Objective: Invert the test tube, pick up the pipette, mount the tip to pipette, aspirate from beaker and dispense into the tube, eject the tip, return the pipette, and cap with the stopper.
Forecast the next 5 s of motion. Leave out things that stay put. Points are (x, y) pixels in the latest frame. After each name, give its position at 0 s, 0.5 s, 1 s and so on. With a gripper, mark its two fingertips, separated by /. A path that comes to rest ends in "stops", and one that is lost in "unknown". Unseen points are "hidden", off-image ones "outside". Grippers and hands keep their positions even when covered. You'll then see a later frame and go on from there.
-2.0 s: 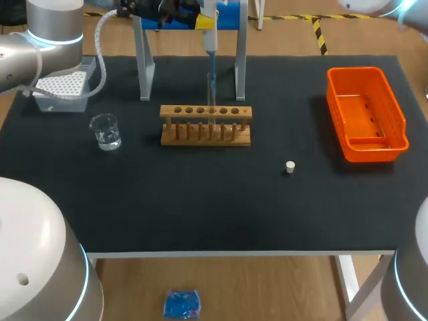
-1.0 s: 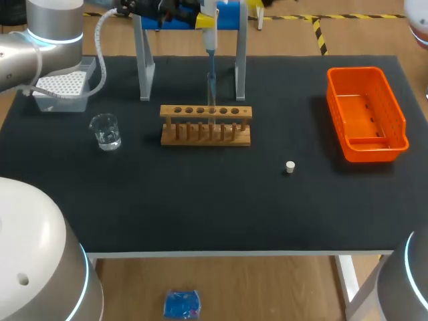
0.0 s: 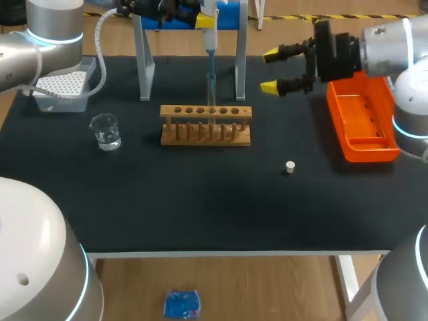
white and blue pipette: (210, 28) (210, 28) (210, 28) (210, 28) (210, 28) (211, 25) (210, 22) (210, 19) (211, 16) (212, 13) (212, 11)
translucent blue pipette tip: (213, 88) (213, 88) (213, 88) (213, 88) (213, 88) (213, 86) (212, 83) (211, 79) (211, 77) (211, 75) (210, 72)
robot's left gripper: (218, 14)/(215, 20) (218, 14)/(215, 20) (218, 14)/(215, 20) (218, 14)/(215, 20) (218, 14)/(216, 21) (220, 11)/(218, 17) (219, 8)/(217, 15) (219, 4)/(217, 11) (220, 1)/(218, 8) outside/(219, 5) outside/(220, 1)
robot's right gripper: (260, 85)/(261, 60) (248, 95)/(249, 71) (243, 96)/(243, 72) stops

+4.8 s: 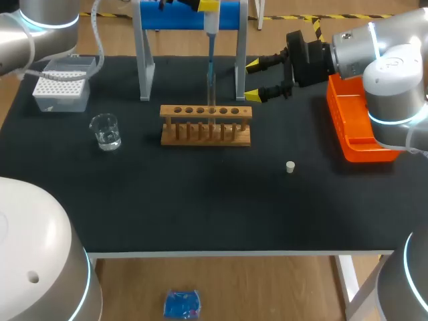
white and blue pipette: (212, 12) (213, 9) (214, 6) (214, 3) (203, 1) (181, 14) (176, 47) (196, 73) (212, 82) (220, 86) (221, 88)
translucent blue pipette tip: (211, 74) (210, 71) (210, 68) (210, 64) (199, 61) (179, 77) (178, 112) (197, 132) (212, 138) (219, 144) (221, 146)
robot's left gripper: outside/(219, 3) outside outside outside outside outside (183, 31)/(181, 38) (203, 52)/(204, 60) (221, 65)/(222, 73) (228, 68)/(229, 77) (229, 70)/(231, 78)

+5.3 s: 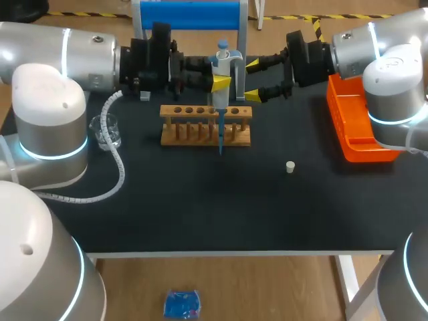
white and blue pipette: (221, 88) (221, 88) (221, 88) (221, 88) (221, 88) (221, 88) (221, 88) (221, 88) (221, 88) (223, 87) (237, 85)
translucent blue pipette tip: (221, 146) (221, 146) (221, 146) (221, 146) (221, 146) (221, 146) (221, 146) (221, 146) (221, 146) (222, 144) (236, 142)
robot's left gripper: (229, 70)/(231, 78) (229, 70)/(231, 78) (229, 70)/(231, 78) (229, 70)/(231, 78) (229, 70)/(230, 78) (229, 70)/(230, 78) (229, 70)/(231, 78) (229, 70)/(231, 78) (229, 70)/(231, 78) (229, 67)/(232, 82) (228, 60)/(233, 89)
robot's right gripper: (243, 96)/(244, 72) (256, 96)/(256, 73) (281, 114)/(279, 86) (270, 135)/(264, 104) (244, 121)/(242, 90) (223, 106)/(221, 80) (211, 103)/(212, 76) (209, 102)/(212, 75) (208, 95)/(210, 81) (209, 92)/(210, 84) (223, 91)/(223, 83)

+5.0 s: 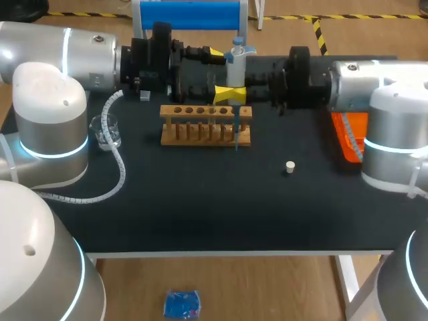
white and blue pipette: (237, 85) (283, 73) (338, 60) (380, 56) (398, 60) (398, 62) (395, 59) stops
translucent blue pipette tip: (236, 142) (277, 130) (328, 117) (363, 112) (377, 115) (377, 114) (374, 112) stops
robot's left gripper: (228, 60)/(233, 89) (228, 60)/(233, 89) (228, 60)/(233, 89) (228, 60)/(233, 89) (228, 60)/(233, 89) (228, 60)/(233, 89) (228, 60)/(233, 89) (228, 60)/(233, 89) (228, 60)/(233, 89) (249, 30)/(259, 56) outside/(313, 22)
robot's right gripper: (223, 91)/(223, 83) (270, 78)/(268, 71) (326, 64)/(323, 58) (369, 60)/(367, 54) (390, 67)/(386, 60) (388, 65)/(385, 59) (385, 64)/(382, 58) stops

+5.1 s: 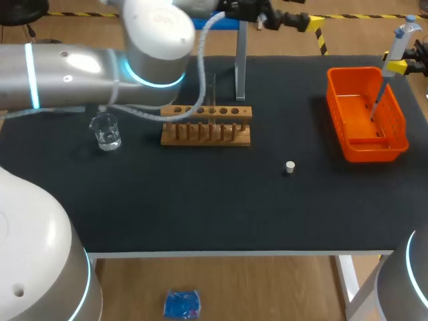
robot's left gripper: outside/(323, 20) outside/(370, 14) outside/(399, 12) outside/(396, 6) (392, 1)/(392, 1) (393, 8)/(393, 8) (393, 6)/(393, 6) (400, 9)/(400, 9) (407, 16)/(407, 16) (405, 20)/(405, 20) (403, 20)/(403, 20)

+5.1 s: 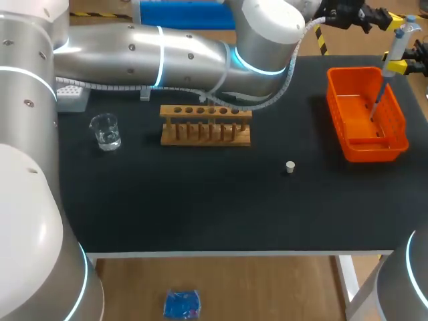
translucent blue pipette tip: (372, 112) (373, 112) (373, 113) (369, 126) (362, 145) stops
robot's left gripper: (403, 21)/(403, 21) (402, 23)/(402, 23) (402, 26)/(402, 26) (402, 31)/(402, 31) (402, 35)/(402, 35) (403, 27)/(403, 27) (404, 12)/(406, 16) outside/(404, 17) (358, 11)/(377, 34) (330, 34)/(352, 56) (352, 28)/(364, 49)

